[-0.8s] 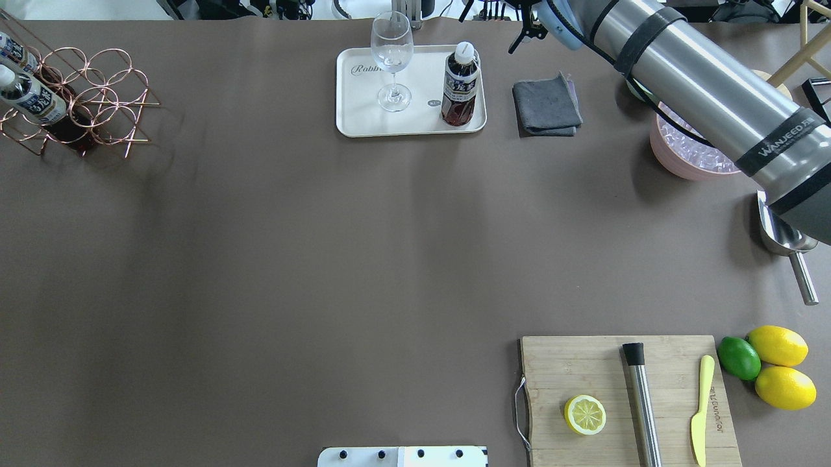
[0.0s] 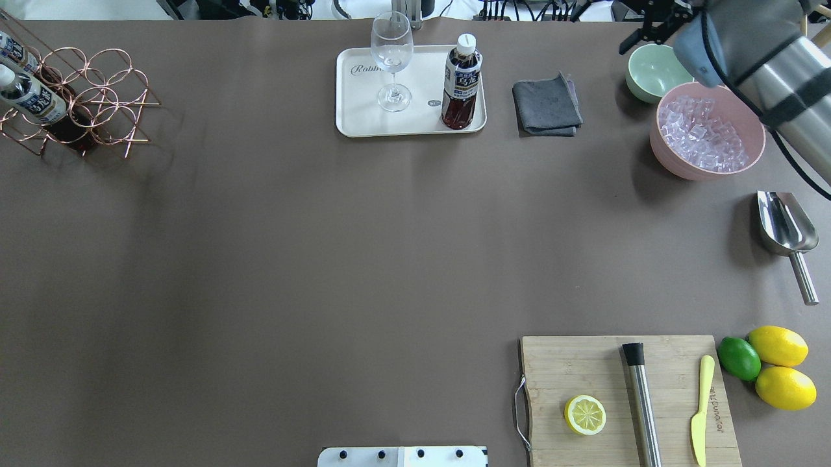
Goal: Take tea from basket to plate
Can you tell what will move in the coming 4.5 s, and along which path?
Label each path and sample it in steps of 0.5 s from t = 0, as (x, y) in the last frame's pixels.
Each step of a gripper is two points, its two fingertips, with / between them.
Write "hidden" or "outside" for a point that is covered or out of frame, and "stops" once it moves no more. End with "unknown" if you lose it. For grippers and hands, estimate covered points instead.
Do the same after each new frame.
robot's right gripper: (576, 22)/(619, 51) (699, 126)/(746, 134) outside outside outside stops

